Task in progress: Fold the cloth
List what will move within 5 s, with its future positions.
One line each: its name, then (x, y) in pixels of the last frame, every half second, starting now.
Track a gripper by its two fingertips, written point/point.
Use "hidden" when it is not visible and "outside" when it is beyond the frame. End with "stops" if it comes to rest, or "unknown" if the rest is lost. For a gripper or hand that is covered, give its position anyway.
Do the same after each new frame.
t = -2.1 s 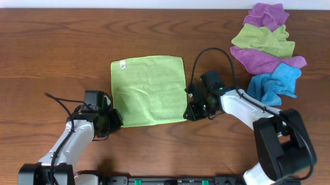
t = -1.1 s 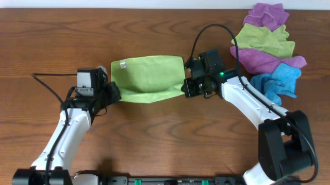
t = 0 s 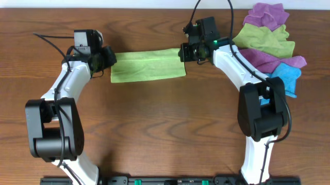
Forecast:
left gripper: (116, 60)/(115, 62) (117, 67)/(116, 69) (119, 66)/(117, 72) (116, 62)/(115, 66) (125, 67)/(124, 70) (125, 67)/(124, 70) (125, 67)/(124, 70) (126, 68)/(125, 71) stops
right gripper: (179, 52)/(180, 55) (180, 59)/(181, 62) (175, 61)/(180, 66) (182, 54)/(184, 61) (178, 56)/(180, 62) (175, 63)/(177, 69) (175, 66)/(177, 72) (179, 62)/(183, 68) (187, 55)/(194, 60) (191, 52)/(202, 58) (184, 58)/(194, 63)

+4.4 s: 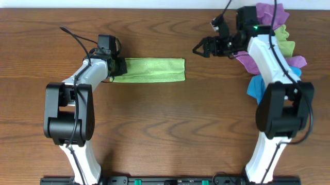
light green cloth with white tag: (148, 70) (148, 70) (148, 70) (149, 70) (152, 68) (164, 68) (172, 69) (173, 68) (166, 70) (160, 71) (156, 70)
left gripper: (127, 70)/(126, 73) (127, 70)/(126, 73) (127, 70)/(126, 73) (127, 70)/(126, 73) (129, 71)/(128, 74) (143, 74)/(142, 77) (145, 70)/(144, 74) (124, 57)/(124, 61) (109, 75)/(109, 81) (96, 90)/(96, 97) (95, 91)/(96, 98)
right gripper: (193, 50)/(204, 57) (186, 56)/(196, 61) (178, 63)/(188, 66) (174, 65)/(185, 68) (178, 63)/(185, 64) (187, 59)/(192, 61) (192, 56)/(195, 59) (188, 57)/(191, 59) (171, 66)/(174, 67) (156, 75)/(159, 75) (146, 82)/(149, 82)

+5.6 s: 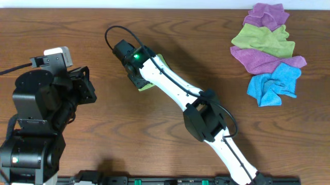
left gripper: (94, 91)/(95, 100) (88, 68)/(95, 99) (88, 64)/(95, 97) (87, 60)/(94, 92) (94, 56)/(101, 81) (128, 54)/(127, 69) (132, 63)/(137, 72) (135, 75)/(141, 80) (138, 77)/(141, 83) (144, 77)/(133, 91) (144, 77)/(133, 91)
right gripper: (138, 87)/(141, 87) (126, 81)/(135, 93) (119, 79)/(129, 92) (121, 70)/(132, 83) (143, 45)/(152, 58) (189, 38)/(196, 46) (211, 36)/(218, 42) (214, 36)/(222, 41) (211, 38)/(220, 43) (198, 47)/(203, 51) (173, 54)/(176, 58)

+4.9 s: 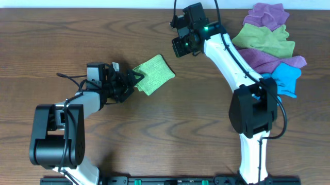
light green cloth with white tag: (153, 75) (153, 75) (153, 75) (150, 77) (150, 81) (139, 64) (129, 48) (112, 33) (97, 27) (83, 20) (72, 15)
left gripper: (144, 77)/(133, 91) (144, 77)/(133, 91) (144, 77)/(134, 91) (145, 75)/(131, 91) (140, 83)/(138, 86) (133, 65)/(132, 68) (126, 47)/(126, 51) (112, 32)/(113, 36) (97, 26)/(98, 30) (81, 20)/(82, 24) (70, 16)/(71, 19)
right gripper: (174, 52)/(177, 57) (170, 58)/(172, 62) (162, 64)/(164, 67) (158, 67)/(160, 70) (159, 69)/(161, 73) (184, 52)/(187, 56) (210, 34)/(212, 40) (238, 24)/(240, 29) (241, 23)/(243, 29) (245, 23)/(246, 29) (247, 23)/(248, 28)

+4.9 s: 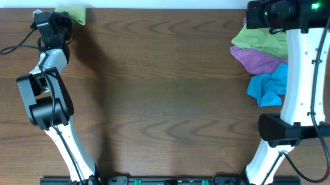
light green cloth with white tag: (71, 15) (76, 16) (81, 17) (82, 20) (82, 23) stops
left gripper: (69, 15)/(70, 18) (72, 16)/(73, 20) (76, 17)/(76, 21) (78, 19)/(77, 32) (80, 21)/(76, 46) (78, 25)/(70, 52) (82, 32)/(66, 50) (77, 45)/(57, 55) (86, 76)/(94, 97) (86, 72)/(94, 93) (88, 81)/(97, 103)
right gripper: (247, 23)/(248, 28) (246, 23)/(247, 29) (245, 24)/(246, 29) (242, 24)/(243, 30) (242, 24)/(243, 30) (241, 21)/(243, 30) (242, 20)/(245, 31) (260, 22)/(270, 35) (245, 75)/(253, 92) (252, 89)/(256, 112) (252, 90)/(256, 112)

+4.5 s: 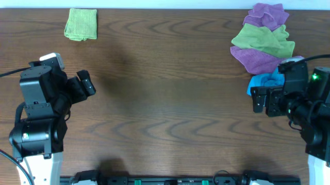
left gripper: (86, 72)/(94, 93) (88, 81)/(97, 103) (91, 89)/(99, 114) (95, 100)/(102, 125) (99, 109)/(107, 134) stops
right gripper: (252, 89)/(256, 112) (252, 90)/(256, 112) (252, 90)/(256, 112) (252, 90)/(256, 113) (252, 90)/(256, 113) (252, 90)/(256, 113) (252, 90)/(256, 113) (252, 90)/(256, 113) (251, 93)/(255, 117) (247, 109)/(249, 138) (242, 117)/(243, 146)

